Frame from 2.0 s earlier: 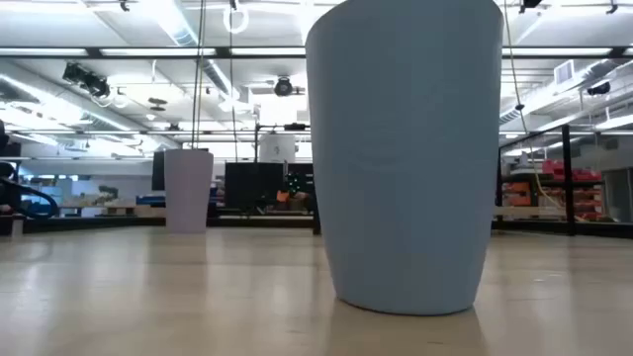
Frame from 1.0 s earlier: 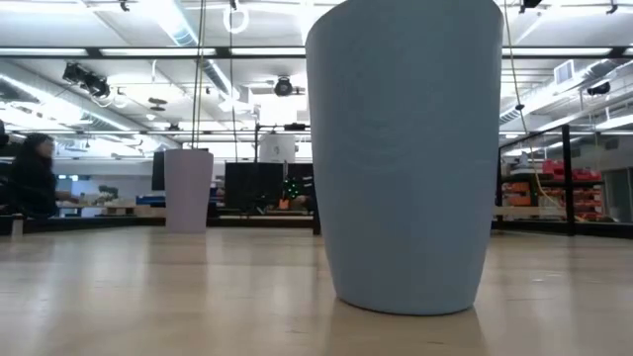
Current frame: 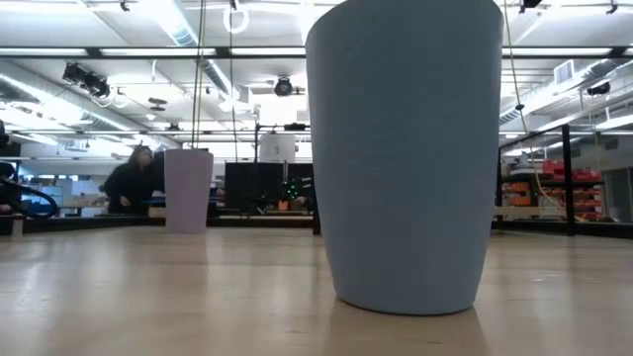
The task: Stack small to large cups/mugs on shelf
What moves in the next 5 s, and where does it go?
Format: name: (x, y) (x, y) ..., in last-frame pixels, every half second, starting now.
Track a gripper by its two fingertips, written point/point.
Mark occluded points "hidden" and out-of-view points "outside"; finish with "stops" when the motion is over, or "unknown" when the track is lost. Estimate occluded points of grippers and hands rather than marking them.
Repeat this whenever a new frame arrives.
robot's left gripper: outside outside outside outside (163, 19)/(161, 1) (163, 35)/(164, 23) (164, 55)/(169, 50) (186, 101)/(192, 98) (178, 132)/(185, 128) (176, 150)/(185, 147) (176, 153)/(186, 149)
robot's right gripper: outside outside outside outside outside outside (385, 13)/(392, 26) (388, 23)/(395, 36) (410, 51)/(418, 62) (417, 55)/(424, 66) (417, 55)/(424, 66)

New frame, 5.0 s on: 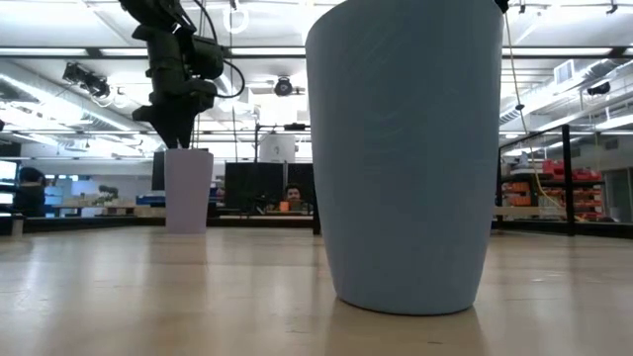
lavender plastic cup: (188, 191) (188, 191) (197, 187) (240, 119) (271, 52) (288, 100) (321, 131) (319, 160) (319, 177) stops
robot's left gripper: (176, 153)/(186, 149) (178, 168)/(188, 164) (186, 167)/(186, 167) (233, 98)/(233, 98) (252, 37)/(253, 36) (292, 89)/(292, 89) (305, 110)/(305, 110) (300, 145)/(301, 145) (306, 138)/(311, 134) (278, 54)/(284, 42) outside
robot's right gripper: (417, 55)/(424, 66) (422, 59)/(429, 69) (422, 59)/(429, 69) (434, 55)/(440, 66) (478, 30)/(483, 45) (503, 18)/(507, 34) (516, 59)/(523, 70) (510, 78)/(517, 86) (508, 78)/(514, 86) (515, 65)/(521, 75) (516, 23)/(521, 42)

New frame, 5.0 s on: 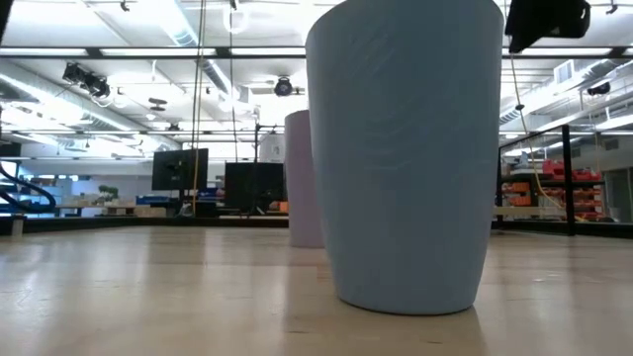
robot's right gripper: (516, 23)/(521, 42) (521, 5)/(521, 27) (532, 1)/(526, 24) (532, 1)/(525, 24) (532, 1)/(525, 24) (532, 1)/(525, 24) (532, 2)/(525, 24) (533, 2)/(525, 24) outside/(527, 22) outside/(526, 22) (549, 9)/(538, 30)

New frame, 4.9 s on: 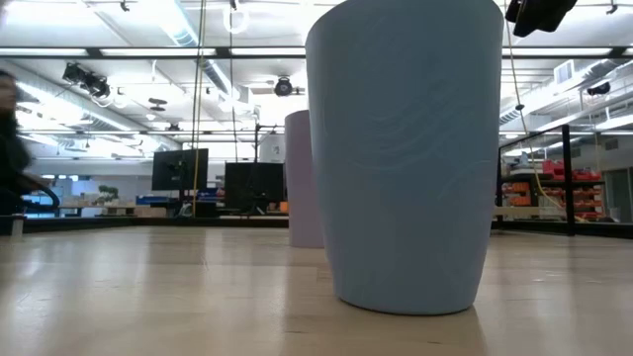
robot's left gripper: outside outside (259, 10)/(260, 9) (301, 58)/(301, 57) (330, 82)/(330, 81) (345, 116)/(345, 116) (339, 136)/(340, 135) (344, 134)/(347, 132) (344, 134)/(352, 129) (334, 123)/(345, 116) (297, 102)/(307, 93)
robot's right gripper: (538, 3)/(529, 25) outside/(573, 16) outside/(545, 11) (498, 28)/(503, 42) (451, 64)/(460, 74) (452, 70)/(461, 80) (454, 69)/(463, 79) (453, 69)/(463, 79) (451, 67)/(461, 78) (434, 60)/(444, 72) (395, 64)/(406, 77)

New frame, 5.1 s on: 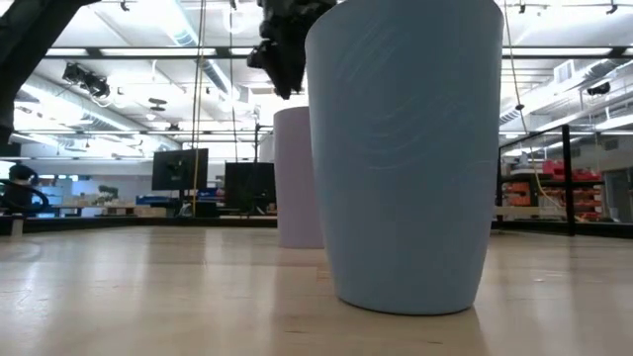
robot's left gripper: (284, 98)/(293, 89) (271, 77)/(279, 71) (271, 77)/(279, 71) (271, 75)/(279, 69) (272, 70)/(278, 63) (272, 69)/(277, 62) (276, 68)/(282, 62) (281, 68)/(287, 61) stops
robot's right gripper: (390, 73)/(401, 86) (377, 106)/(390, 115) (379, 133)/(392, 140) (384, 138)/(387, 140) (391, 103)/(391, 104) (438, 61)/(438, 61) (474, 92)/(475, 92) (496, 117)/(497, 117) (496, 127)/(497, 128) stops

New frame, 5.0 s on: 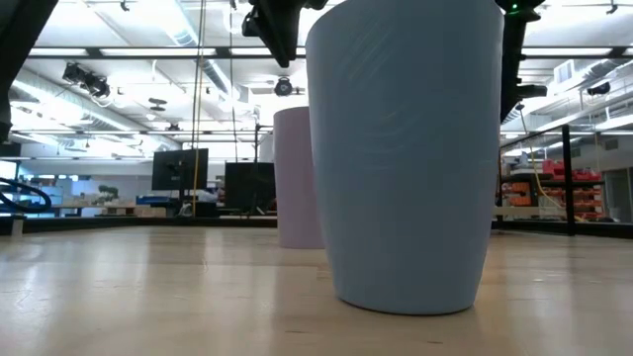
lavender plastic cup: (311, 177) (311, 177) (311, 177) (311, 177) (311, 177) (311, 177) (315, 177) (330, 176) hidden hidden hidden
robot's left gripper: (285, 67)/(290, 61) (287, 67)/(292, 60) (287, 67)/(292, 60) (276, 77)/(281, 72) (278, 102)/(286, 97) (279, 105)/(290, 99) (278, 128)/(291, 123) (315, 136)/(323, 133) (358, 131)/(362, 129) (352, 138)/(354, 137) (351, 139)/(360, 135)
robot's right gripper: (497, 128)/(498, 128) (500, 134)/(502, 134) (495, 128)/(504, 129) (498, 91)/(508, 95) (533, 30)/(540, 39) (558, 18)/(561, 30) (552, 22)/(554, 34) (552, 22)/(554, 34) (552, 22)/(554, 34) (548, 26)/(550, 37) (539, 30)/(542, 41)

